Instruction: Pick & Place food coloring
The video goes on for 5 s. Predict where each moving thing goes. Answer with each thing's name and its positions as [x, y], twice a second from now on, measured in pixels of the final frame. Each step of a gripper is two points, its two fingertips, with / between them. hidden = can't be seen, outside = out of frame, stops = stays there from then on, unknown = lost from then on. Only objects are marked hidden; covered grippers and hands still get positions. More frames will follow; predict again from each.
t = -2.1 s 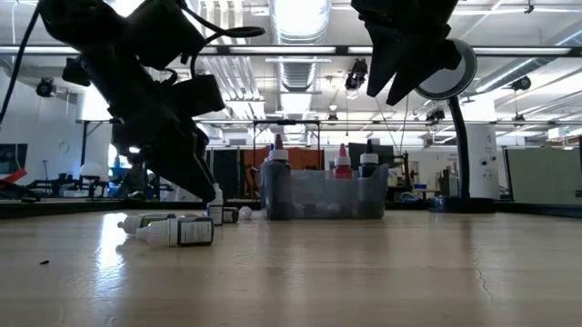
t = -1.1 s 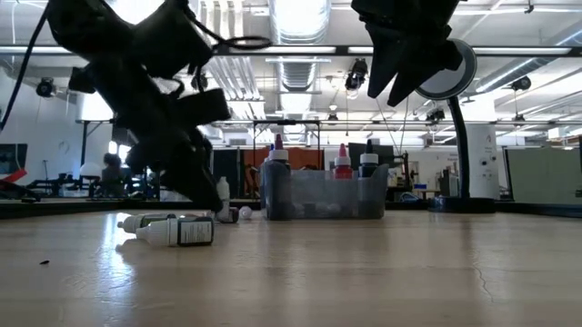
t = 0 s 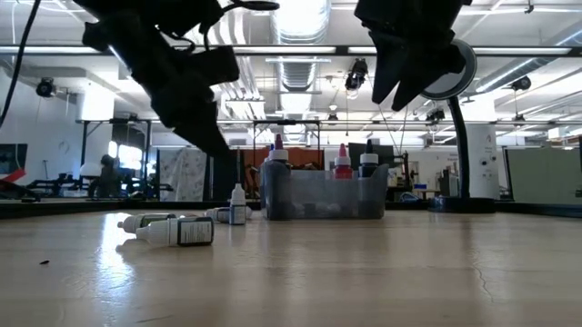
small blue food coloring bottle: [237, 205] [237, 205] [239, 205] [242, 205] [246, 205] [278, 154] [298, 137] [306, 134] hidden hidden hidden
robot's left gripper: [238, 155]/[239, 155] [235, 167]/[235, 167] [244, 182]/[245, 183] [250, 191]/[251, 192] [256, 191]/[257, 191] [273, 160]/[274, 160] [307, 99]/[308, 99] [304, 107]/[311, 105] [226, 135]/[221, 133] [218, 183]/[211, 185] [223, 214]/[216, 218]
robot's right gripper: [376, 103]/[393, 109] [383, 114]/[400, 118] stops

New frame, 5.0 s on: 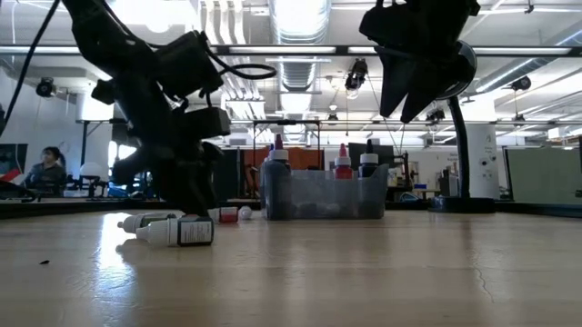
small red food coloring bottle: [221, 215] [222, 215] [229, 185] [279, 124] hidden hidden hidden hidden hidden hidden hidden
small green food coloring bottle: [148, 223] [148, 223] [148, 223] [148, 223] [148, 223] [148, 223] [148, 223] [148, 223] [148, 223] [149, 221] [196, 172]
robot's left gripper: [223, 214]/[216, 218] [222, 216]/[217, 219] [224, 211]/[222, 212] [273, 92]/[274, 91] [294, 127]/[299, 127] [223, 140]/[225, 136] [194, 165]/[183, 163] [160, 170]/[143, 166] [155, 205]/[139, 204] [158, 227]/[144, 229] [176, 180]/[174, 181]
robot's right gripper: [385, 117]/[402, 121] [384, 117]/[403, 121] [385, 117]/[403, 122] [385, 118]/[403, 122] [386, 118]/[405, 123] [391, 125]/[409, 128] [399, 131]/[415, 134] [399, 132]/[415, 135] [398, 132]/[413, 134] [398, 131]/[413, 135] [379, 107]/[397, 111]

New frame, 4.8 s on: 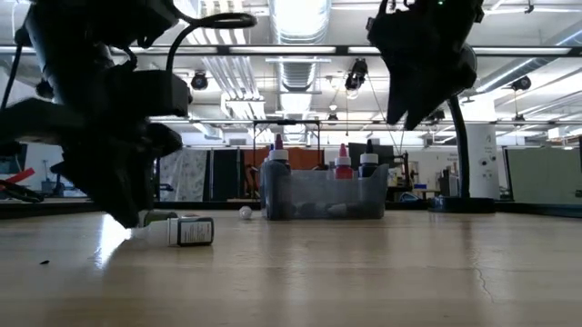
small green food coloring bottle: [150, 220] [266, 100] hidden hidden hidden hidden hidden hidden hidden hidden hidden
small white-capped food coloring bottle: [245, 213] [245, 213] [245, 213] [245, 213] [245, 213] [245, 213] [244, 213] [244, 213] [241, 213] [237, 213] [243, 170]
robot's left gripper: [152, 221]/[148, 223] [256, 104]/[257, 104] [304, 126]/[307, 126] [273, 82]/[273, 76] [194, 134]/[194, 127] [228, 161]/[239, 156] [241, 189]/[254, 184] [245, 213]/[259, 208] [244, 212]/[257, 207] [233, 216]/[243, 214] [225, 211]/[230, 210]
robot's right gripper: [392, 127]/[408, 130] [377, 80]/[396, 85] [381, 81]/[401, 87] [391, 96]/[408, 101] [411, 113]/[415, 119] [449, 136]/[444, 134] [462, 155]/[468, 152] stops

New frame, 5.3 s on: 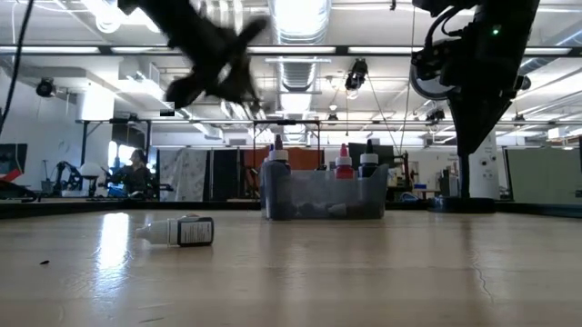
small white-capped food coloring bottle: [254, 106] [290, 104] hidden hidden hidden hidden hidden hidden hidden hidden hidden
small orange food coloring bottle: [176, 223] [176, 223] [176, 223] [176, 223] [178, 223] [181, 223] [183, 223] [258, 138] [304, 126] hidden hidden
robot's left gripper: [252, 118]/[256, 116] [303, 109]/[307, 104] [284, 91]/[296, 82] [208, 116]/[201, 110] [212, 164]/[189, 168] [211, 215]/[186, 223] [200, 222]/[183, 226] [248, 148]/[246, 149] [293, 124]/[296, 124] [279, 96]/[286, 95] [194, 105]/[189, 78]
robot's right gripper: [462, 156]/[468, 151] [463, 156]/[467, 152] [461, 156]/[463, 151] [442, 153]/[440, 149] [446, 152]/[443, 152] [445, 152]/[444, 152] [444, 152]/[444, 152] [439, 151]/[440, 150] [447, 153]/[448, 150] [447, 154]/[449, 151] [435, 155]/[435, 151]

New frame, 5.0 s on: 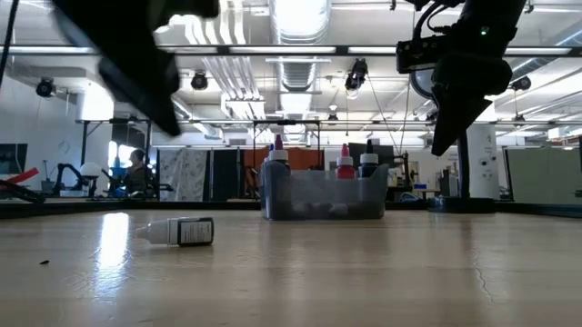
small black food coloring bottle: [176, 232] [176, 232] [192, 229] [248, 171] [285, 126] hidden hidden hidden hidden hidden hidden
robot's left gripper: [194, 105]/[189, 78] [174, 213]/[176, 208] [192, 231]/[196, 232] [229, 213]/[230, 214] [303, 102]/[305, 100] [289, 63]/[298, 56] [234, 26]/[243, 18] [188, 12]/[196, 0] outside [173, 8]/outside [165, 74]/[160, 56]
robot's right gripper: [435, 155]/[435, 151] [434, 157]/[434, 152] [436, 158]/[435, 152] [439, 160]/[439, 155] [440, 126]/[449, 126] [438, 126]/[449, 127] [395, 18]/[400, 28] outside outside [481, 31]/[471, 58] [474, 131]/[469, 147]

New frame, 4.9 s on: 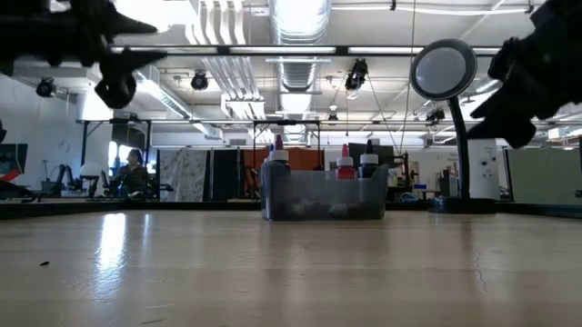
robot's left gripper: [166, 53]/[161, 34] [141, 136]/[136, 120] [139, 76]/[129, 57] [138, 77]/[128, 57] [138, 78]/[128, 59] [139, 83]/[129, 64] stops
robot's right gripper: [470, 113]/[465, 131] [476, 96]/[467, 117] [477, 94]/[465, 116] [482, 50]/[462, 80] [466, 61]/[452, 87] [461, 65]/[449, 90] stops

